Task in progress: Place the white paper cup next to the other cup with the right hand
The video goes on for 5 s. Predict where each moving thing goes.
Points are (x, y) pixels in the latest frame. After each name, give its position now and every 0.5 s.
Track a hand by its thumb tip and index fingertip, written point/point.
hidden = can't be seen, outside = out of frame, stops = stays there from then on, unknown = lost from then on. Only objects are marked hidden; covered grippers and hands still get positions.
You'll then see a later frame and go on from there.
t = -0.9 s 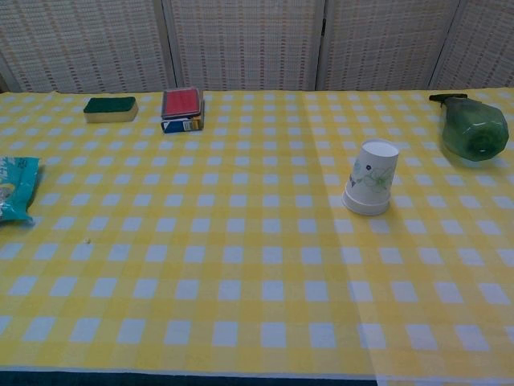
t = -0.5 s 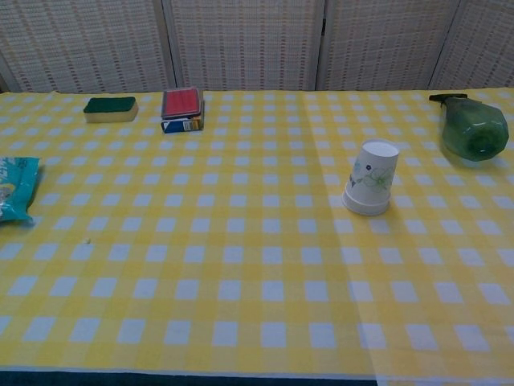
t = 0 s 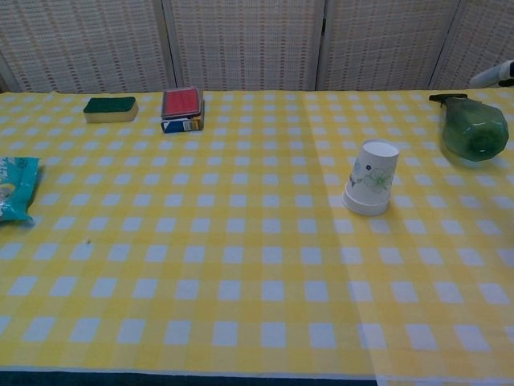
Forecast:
white paper cup with green flower print: (372, 174) (372, 174) (372, 174) (372, 173) (371, 171) (368, 155) (350, 111) (324, 133) (308, 172) (307, 184) (308, 185)
five-fingered robot hand: (512, 149)/(471, 83) (445, 145)/(395, 92) (408, 163)/(361, 121) (396, 169)/(360, 137) (385, 162)/(362, 142) (380, 144)/(361, 124) (367, 97)/(345, 74) (337, 121)/(318, 100) (317, 162)/(300, 143) (313, 175)/(292, 151) (333, 150)/(294, 98)

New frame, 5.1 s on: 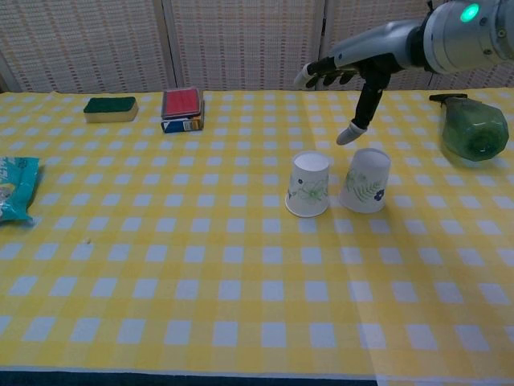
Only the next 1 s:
five-fingered robot hand: (338, 143)/(296, 85) (507, 133)/(450, 21) outside

